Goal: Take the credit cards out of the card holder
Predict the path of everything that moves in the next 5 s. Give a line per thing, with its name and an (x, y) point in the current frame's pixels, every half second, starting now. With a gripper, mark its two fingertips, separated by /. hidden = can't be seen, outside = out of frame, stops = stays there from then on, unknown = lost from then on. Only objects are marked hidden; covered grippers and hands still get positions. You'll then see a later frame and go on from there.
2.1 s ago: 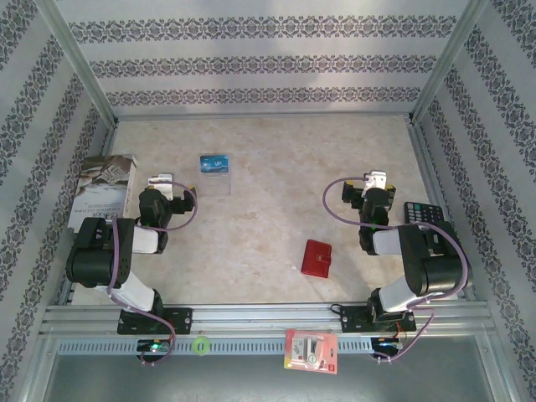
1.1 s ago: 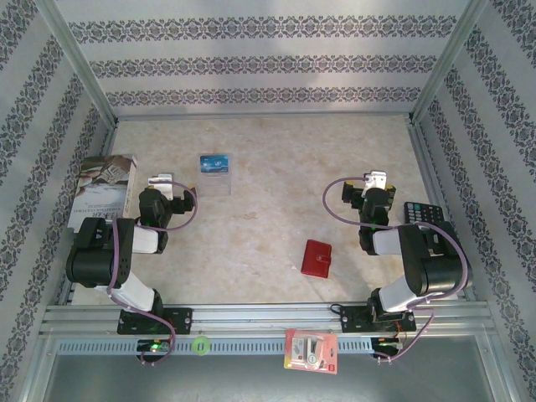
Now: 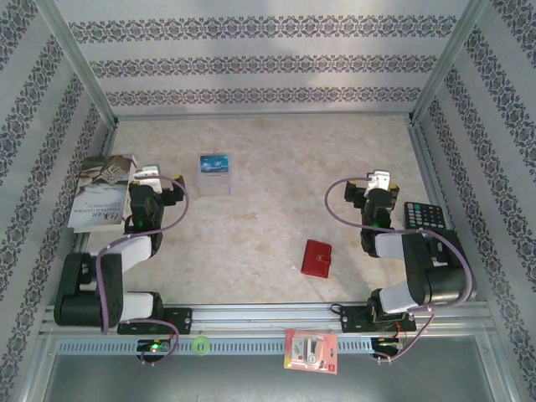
clear card stand with blue card: (215, 174) (215, 174) (215, 174) (220, 174) (226, 173) (233, 172) (238, 173) (252, 180) (270, 197) (271, 202) (271, 202)
robot's left gripper: (146, 179)/(176, 176) (125, 188)/(140, 166) (164, 166)/(174, 153) (196, 174)/(201, 170) (210, 174)/(213, 172) (216, 174)/(219, 172) (221, 174)/(224, 172) (240, 180)/(243, 179) (253, 195)/(255, 194) (247, 202)/(254, 200) (232, 199)/(248, 195)
robot's right gripper: (355, 180)/(385, 184) (381, 166)/(403, 186) (323, 180)/(343, 192) (278, 179)/(298, 184) (250, 178)/(269, 181) (239, 168)/(252, 170) (247, 172)/(257, 173) (266, 187)/(275, 189) (281, 201)/(290, 203) (284, 204)/(296, 207) (302, 213)/(321, 216)

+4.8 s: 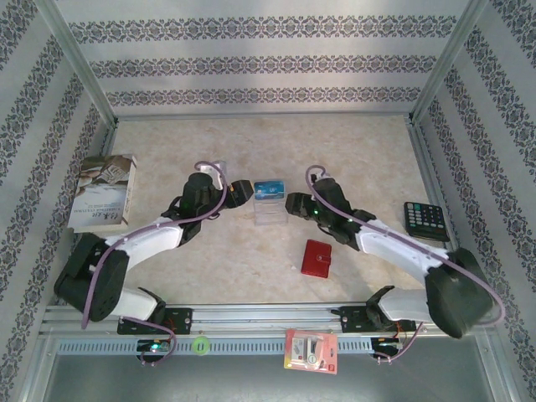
robot's left gripper: (240, 188)/(253, 185) (236, 228)/(251, 226) (211, 215)/(234, 214) (193, 221)/(218, 219) (191, 223)/(216, 221) (190, 228)/(215, 225) (194, 225)/(217, 224) (197, 227)/(220, 226) (201, 228)/(224, 228) (206, 227)/(229, 228) (205, 224)/(227, 224)
robot's right gripper: (290, 200)/(306, 203) (320, 235)/(333, 237) (270, 235)/(275, 234) (257, 223)/(262, 223) (252, 220)/(257, 220) (280, 237)/(297, 236) (323, 264)/(337, 269) (321, 270)/(334, 275) (319, 268)/(331, 272) (315, 267)/(328, 270) (320, 260)/(333, 262)

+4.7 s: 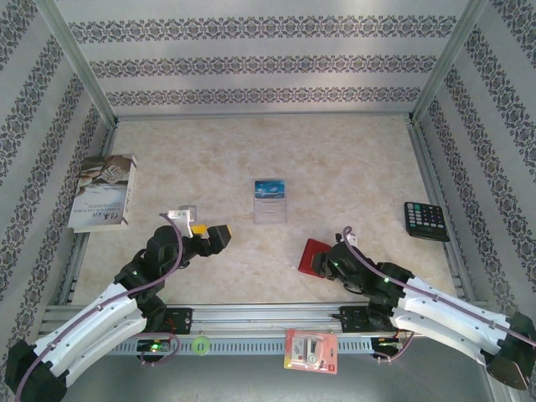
red card holder: (315, 258) (315, 258) (315, 258) (315, 258) (315, 258) (315, 258) (311, 252) (294, 232) (260, 215) (248, 214) (247, 214)
robot's left gripper: (207, 227)/(229, 227) (204, 223)/(226, 223) (205, 224)/(226, 224) (210, 229)/(230, 230) (213, 233)/(232, 236) (214, 233)/(233, 236) (219, 234)/(236, 237) (232, 234)/(245, 239) (240, 226)/(247, 236) (238, 222)/(245, 234) (245, 226)/(245, 227)
robot's right gripper: (316, 260)/(329, 263) (321, 262)/(335, 265) (319, 257)/(336, 259) (327, 243)/(343, 249) (323, 243)/(335, 249) (324, 249)/(334, 254) (325, 245)/(325, 245) (295, 219)/(295, 219) (261, 202)/(261, 202) (253, 200)/(253, 200) (253, 197)/(253, 197)

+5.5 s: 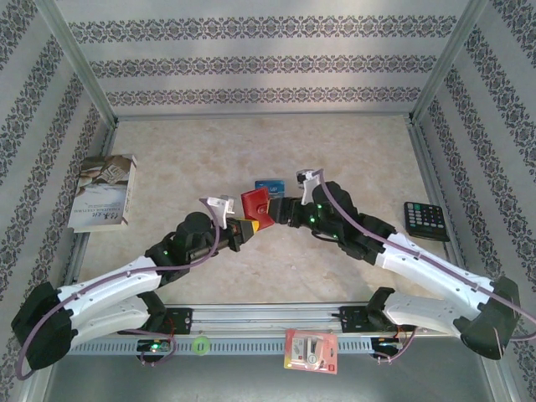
red card holder: (258, 209) (256, 208) (255, 208) (255, 209) (261, 232) (271, 245) (274, 255) (259, 255) (272, 257) stops
robot's left gripper: (255, 223)/(256, 223) (255, 220)/(256, 220) (254, 221)/(254, 222) (253, 222)/(254, 222) (256, 243)/(257, 243) (265, 261)/(271, 262) (238, 249)/(256, 250) (221, 244)/(244, 247) (233, 254)/(247, 257) (236, 254)/(249, 256) (239, 250)/(253, 253)
robot's right gripper: (268, 203)/(282, 203) (256, 211)/(272, 208) (256, 207)/(267, 205) (261, 207)/(261, 207) (288, 227)/(289, 227) (295, 251)/(296, 251) (283, 244)/(283, 244) (272, 241)/(273, 241) (313, 260)/(314, 260) (306, 254)/(321, 254) (286, 244)/(292, 243)

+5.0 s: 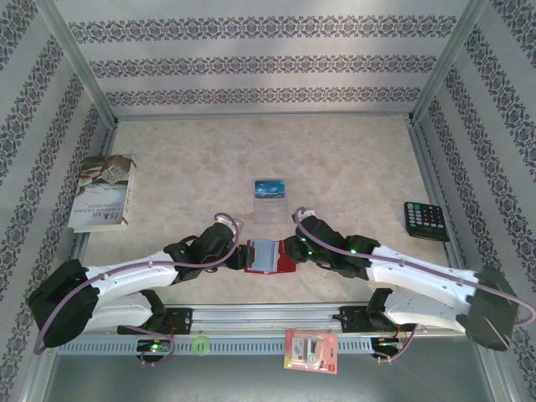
robot's left gripper: (239, 250)/(253, 253) (239, 248)/(252, 251) (235, 243)/(249, 246) (208, 232)/(236, 235) (204, 237)/(232, 240) (207, 238)/(231, 241) (228, 247)/(242, 250) (243, 257)/(252, 259) (247, 255)/(254, 256) stops
robot's right gripper: (286, 244)/(292, 243) (292, 258)/(294, 258) (279, 255)/(294, 251) (253, 250)/(275, 241) (253, 257)/(275, 247) (256, 257)/(272, 250) (260, 255)/(269, 252) (265, 256)/(270, 254) (271, 253)/(282, 252) (303, 251)/(315, 251) (274, 247)/(280, 246)

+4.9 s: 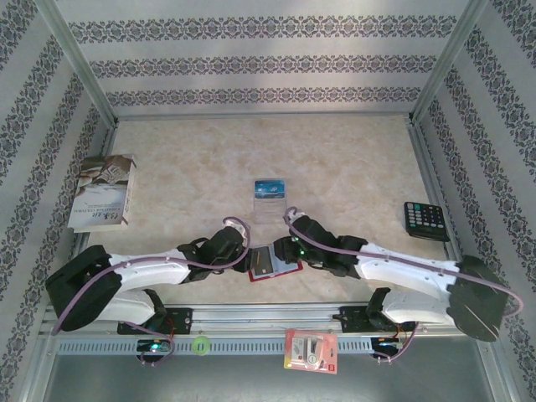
black credit card: (262, 260) (264, 260) (266, 258) (269, 258) (273, 259) (277, 259) (278, 262) (270, 260) (269, 263) (280, 262) (295, 257)
robot's left gripper: (245, 253)/(256, 256) (254, 259)/(255, 260) (256, 256)/(257, 256) (258, 255)/(258, 255) (258, 255)/(258, 255) (258, 255)/(258, 255) (258, 250)/(259, 250) (250, 248)/(258, 251) (252, 256)/(260, 259) stops
robot's right gripper: (276, 246)/(283, 245) (274, 246)/(278, 246) (275, 252)/(279, 252) (273, 251)/(277, 252) (275, 253)/(275, 253) (283, 252)/(283, 252) (286, 257)/(286, 257) (277, 254)/(277, 254) (278, 258)/(278, 258) (288, 257)/(288, 258) (303, 252)/(304, 252)

